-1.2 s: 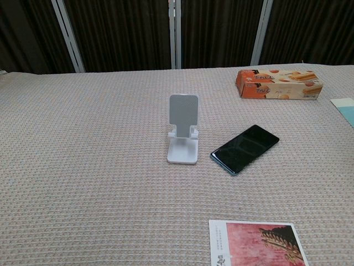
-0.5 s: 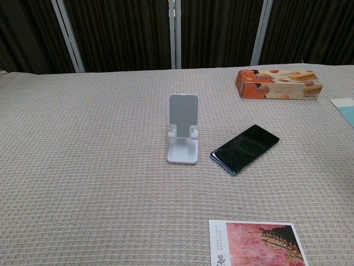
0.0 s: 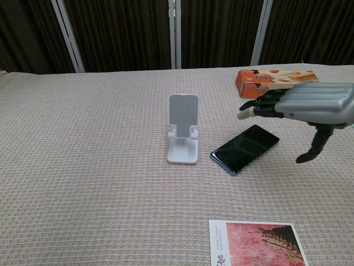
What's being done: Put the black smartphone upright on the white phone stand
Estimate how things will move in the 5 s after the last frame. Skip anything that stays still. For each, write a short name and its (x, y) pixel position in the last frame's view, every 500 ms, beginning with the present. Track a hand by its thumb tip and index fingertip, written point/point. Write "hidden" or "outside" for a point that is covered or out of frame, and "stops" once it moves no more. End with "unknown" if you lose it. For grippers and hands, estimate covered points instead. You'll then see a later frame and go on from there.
black smartphone: (245, 149) (245, 149) (246, 148) (253, 136) (239, 98) (205, 67) (184, 68) (185, 86) (185, 94) (188, 97) (185, 98)
five-fingered robot hand: (297, 161)/(238, 116) (270, 169)/(215, 136) (266, 166)/(220, 141) (268, 149)/(230, 129) (259, 108)/(211, 93) (225, 84)/(173, 75) (201, 96)/(154, 92) (202, 116)/(159, 115) (201, 122)/(160, 121) (204, 124)/(163, 123) (205, 125)/(159, 123)

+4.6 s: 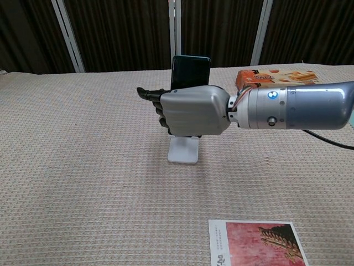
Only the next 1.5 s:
five-fingered robot hand: (204, 125)/(164, 123) (206, 125)/(158, 123) (209, 121)/(157, 115) (254, 79)/(188, 59)

